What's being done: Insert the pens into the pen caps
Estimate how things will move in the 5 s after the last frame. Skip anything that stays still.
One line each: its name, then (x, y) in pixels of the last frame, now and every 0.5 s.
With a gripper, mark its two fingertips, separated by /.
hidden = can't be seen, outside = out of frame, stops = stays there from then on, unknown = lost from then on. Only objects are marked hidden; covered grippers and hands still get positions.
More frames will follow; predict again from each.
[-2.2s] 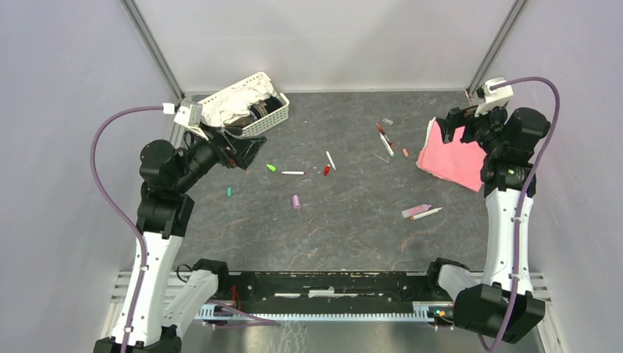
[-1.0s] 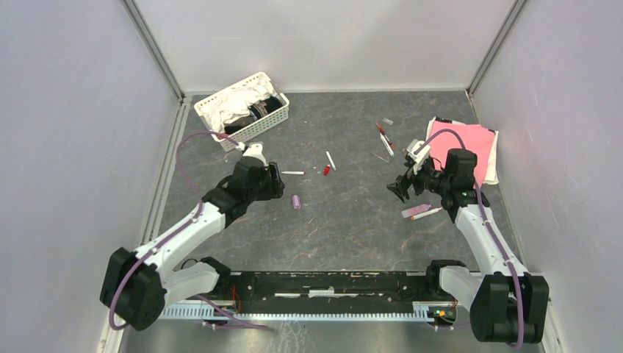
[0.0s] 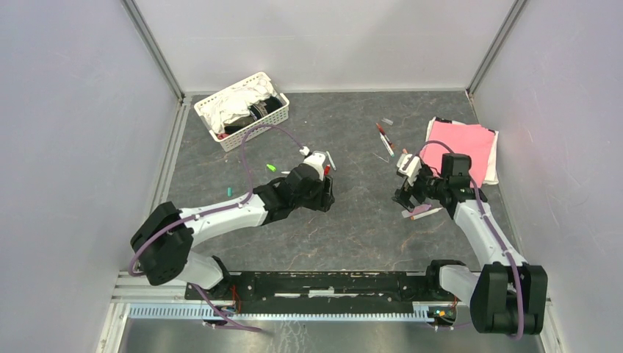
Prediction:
pink highlighter pen: (417, 211) hidden hidden hidden hidden hidden (367, 177) (366, 177) (365, 177) (358, 184) (348, 197)
robot's left gripper: (319, 195)/(333, 199) (318, 192)/(331, 198) (309, 190)/(322, 196) (308, 190)/(321, 196) (303, 191)/(316, 199) (314, 179)/(330, 191) (341, 177)/(357, 180) (356, 180)/(370, 182) (367, 182)/(368, 182) (346, 196)/(347, 196) (337, 212)/(337, 213)
robot's right gripper: (393, 197)/(404, 175) (411, 204)/(406, 187) (411, 216)/(406, 204) (411, 218)/(408, 210) (405, 209)/(404, 204) (379, 160)/(382, 157) (366, 170)/(369, 171) (365, 167)/(367, 168) (363, 169)/(366, 170) (364, 178)/(373, 163) (364, 198)/(358, 170)

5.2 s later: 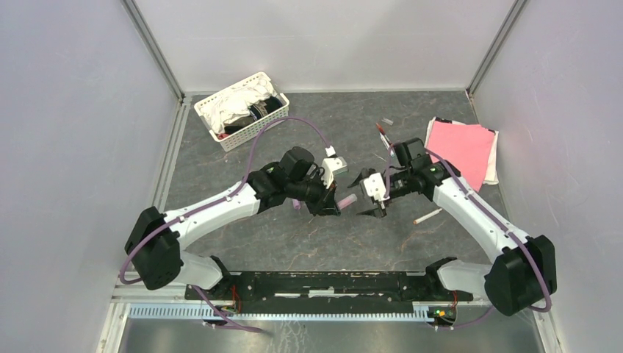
pink highlighter pen: (343, 204) (345, 205) (346, 206) (340, 183) (333, 172) (335, 174) (337, 180) (338, 186) (338, 192) (343, 192) (348, 192)
robot's left gripper: (339, 212)/(339, 213) (340, 214)/(341, 214) (330, 201)/(337, 215) (305, 175)/(319, 189) (311, 166)/(320, 173) (321, 165)/(325, 168) (328, 170)/(328, 170) (338, 183)/(338, 183) stops
robot's right gripper: (356, 213)/(348, 188) (347, 209)/(344, 202) (348, 212)/(347, 208) (348, 185)/(347, 181) (337, 175)/(337, 171) (335, 177)/(335, 173) (336, 185)/(334, 177) (335, 209)/(331, 195) (334, 206)/(330, 194) (332, 202)/(329, 193) (331, 201)/(330, 195)

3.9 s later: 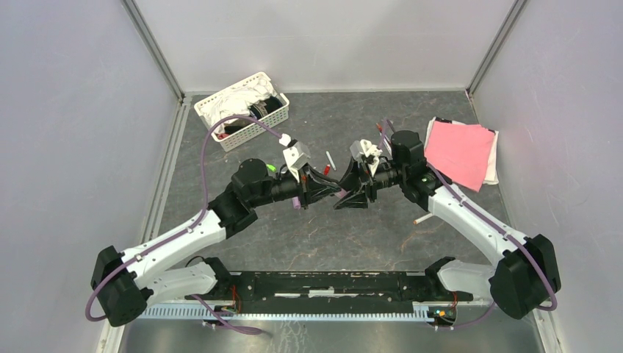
pink highlighter pen: (337, 192) (342, 192) (348, 192) (353, 191) (359, 190) (368, 188) stops
robot's left gripper: (340, 186)/(340, 186) (340, 184)/(340, 184) (339, 183)/(339, 183) (329, 173)/(337, 184) (289, 183)/(309, 188) (292, 196)/(303, 195) (291, 192)/(302, 192) (291, 199)/(300, 199) (290, 200)/(297, 201) stops
robot's right gripper: (334, 206)/(330, 194) (332, 202)/(329, 193) (332, 202)/(329, 194) (333, 199)/(333, 196) (357, 198)/(357, 195) (365, 193)/(365, 191) stops

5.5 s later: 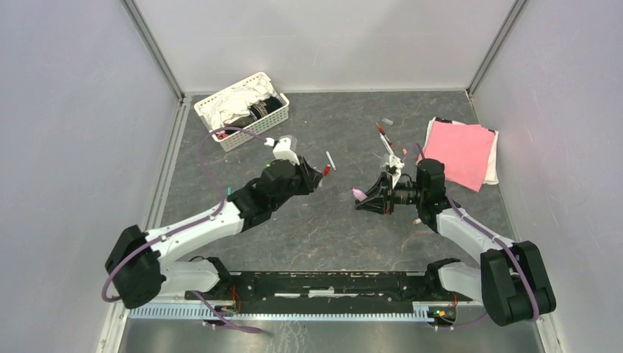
pink highlighter pen: (361, 197) (358, 182) (355, 170) (355, 169) (354, 173) (353, 173) (353, 171) (354, 168) stops
pink pen cap: hidden hidden (336, 137) (343, 142) stops
robot's left gripper: (317, 175)/(321, 174) (326, 137)/(329, 138) (336, 132)/(337, 134) (341, 136)/(341, 138) (344, 137)/(344, 138) stops
robot's right gripper: (355, 205)/(355, 202) (346, 181)/(346, 179) (343, 177)/(343, 175) (343, 176)/(342, 174) (342, 180)/(341, 178) (340, 182)/(340, 180) (342, 177)/(342, 175) (343, 174)/(342, 172) (343, 173)/(343, 171) (341, 169)/(340, 167) (339, 167)/(339, 165)

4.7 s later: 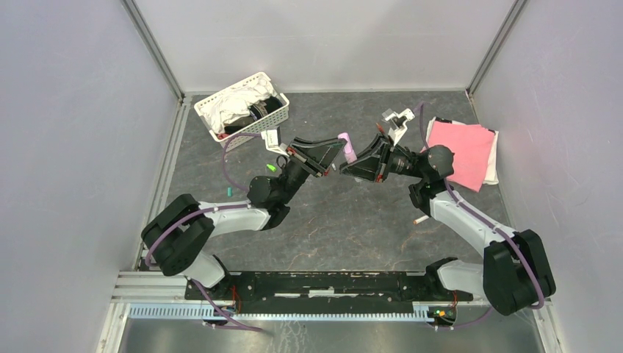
pink highlighter pen: (352, 163) (353, 165) (354, 168) (353, 174) (354, 178) (354, 178) (354, 178) (356, 179) (358, 184) (352, 182) (358, 164)
pink pen cap: (346, 143) (346, 148) (346, 152) (347, 162) (347, 167) (348, 167) (349, 167) (352, 167) (355, 173) (350, 168) (355, 152)
robot's left gripper: (347, 139)/(347, 140) (345, 141)/(346, 143) (342, 149)/(346, 156) (322, 147)/(334, 166) (346, 148)/(355, 161) (352, 155)/(355, 161) (355, 160)/(356, 163) (361, 161)/(362, 163) (366, 168)/(367, 171) (355, 167)/(361, 173) (308, 152)/(327, 167)
robot's right gripper: (340, 168)/(340, 166) (339, 166)/(339, 164) (341, 168)/(341, 166) (343, 181)/(343, 178) (343, 184)/(343, 181) (343, 184)/(343, 181) (343, 186)/(343, 183) (346, 187)/(345, 184) (348, 192)/(347, 189) (344, 190)/(343, 187) (356, 175)/(357, 171)

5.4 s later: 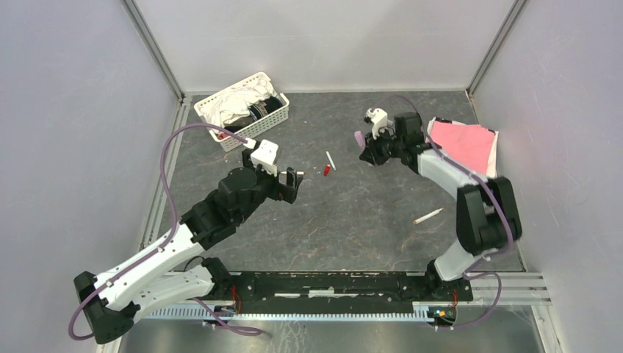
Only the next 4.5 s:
pink highlighter pen: (364, 148) (355, 140) (353, 131) (351, 133) stops
pink pen cap: (359, 137) (350, 128) (347, 119) (345, 122) (342, 126) stops
robot's left gripper: (274, 164)/(301, 175) (262, 165)/(290, 175) (263, 165)/(291, 176) (262, 166)/(290, 177) (272, 174)/(297, 182) (288, 178)/(309, 184) stops
robot's right gripper: (362, 156)/(364, 155) (353, 146)/(355, 145) (350, 136)/(353, 135) (351, 134)/(357, 131) (369, 135)/(378, 125) (384, 176)/(396, 152) (382, 192)/(391, 168) (384, 191)/(394, 168) (391, 188)/(404, 170) (396, 188)/(410, 171)

